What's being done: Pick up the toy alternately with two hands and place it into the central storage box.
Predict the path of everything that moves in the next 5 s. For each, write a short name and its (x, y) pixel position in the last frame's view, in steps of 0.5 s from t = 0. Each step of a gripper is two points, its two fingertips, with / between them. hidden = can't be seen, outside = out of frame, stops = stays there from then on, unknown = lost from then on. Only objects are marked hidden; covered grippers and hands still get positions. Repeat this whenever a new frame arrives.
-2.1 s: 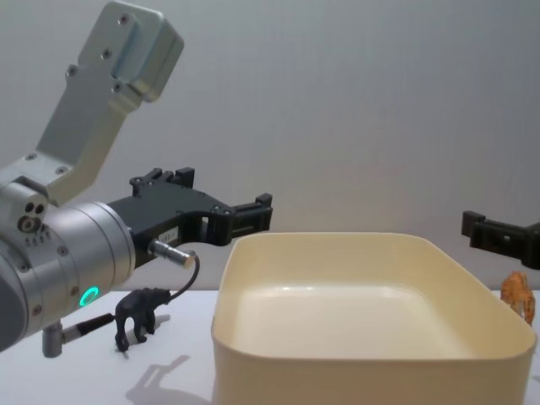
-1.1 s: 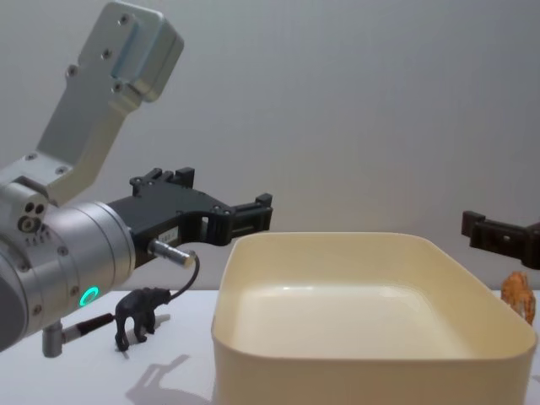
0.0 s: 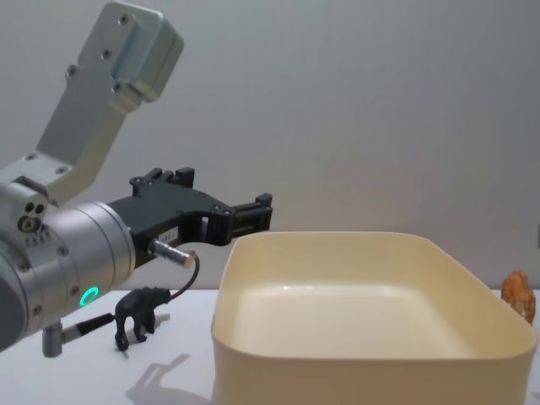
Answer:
tan toy cow: hidden hidden hidden hidden hidden (538, 292) hidden hidden hidden (536, 170) (483, 183)
robot's right gripper: (538, 230)/outside outside outside outside outside outside outside outside outside outside (489, 197)/(516, 192)

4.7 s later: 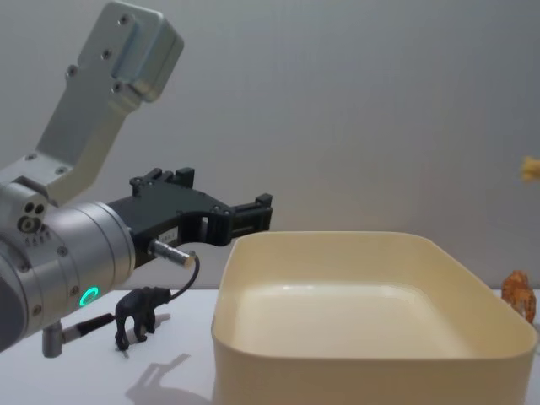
tan toy cow: (536, 170) (448, 191) (323, 337) (316, 337) stops
orange striped toy tiger: (518, 298) (518, 298) (518, 298) (518, 298) (518, 298) (518, 298) (518, 298) (518, 298) (518, 298) (511, 297) (503, 297)
robot's right gripper: outside (443, 203)/(469, 198) (317, 225)/(361, 216) (275, 227)/(330, 217) (343, 205)/(400, 196) (452, 195)/(516, 187) outside outside (509, 280)/outside (475, 296)/(530, 286) (476, 298)/(504, 293)

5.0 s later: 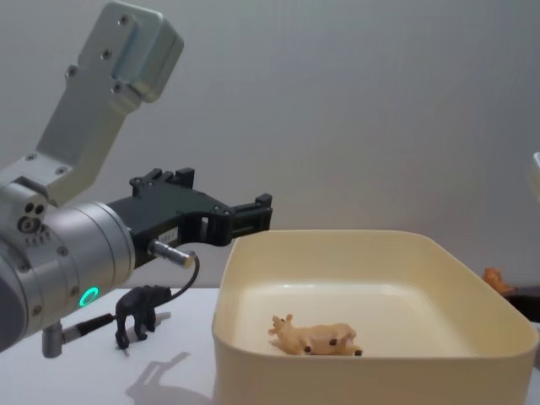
orange striped toy tiger: (503, 297) (508, 268) (512, 240) (464, 202) (376, 271) (323, 313) stops
robot's left gripper: (185, 181)/(258, 207) (185, 181)/(258, 207) (185, 181)/(258, 207) (185, 181)/(258, 207) (185, 181)/(258, 207) (185, 181)/(258, 207) (185, 181)/(258, 207) (191, 177)/(263, 201) (174, 189)/(242, 207) (125, 234)/(193, 247) (110, 262)/(176, 273)
robot's right gripper: (476, 298)/(504, 293) (495, 285)/(514, 282) (493, 240)/(513, 236) (444, 198)/(462, 196) (374, 209)/(397, 207) (354, 204)/(400, 200) (418, 176)/(473, 173) (452, 166)/(509, 163) (462, 163)/(521, 160) (465, 162)/(524, 159) (466, 161)/(525, 158)

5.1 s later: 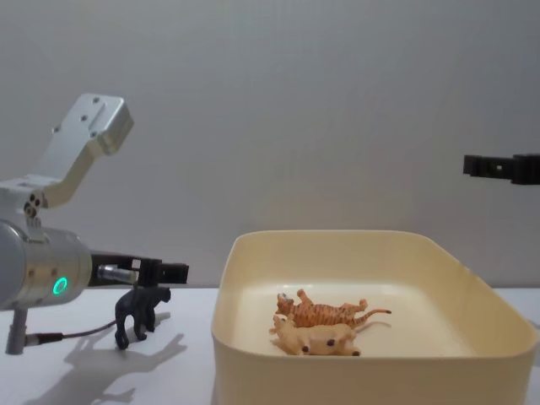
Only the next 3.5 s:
black toy panther: (139, 312) (139, 312) (137, 311) (151, 281) (169, 243) (187, 205) (247, 183) (275, 258)
robot's left gripper: (109, 268)/(175, 278) (101, 292)/(166, 297) (99, 306)/(151, 309) (110, 310)/(134, 311) (124, 270)/(145, 271) (172, 206)/(192, 209) (228, 177)/(247, 181) (284, 174)/(304, 181)

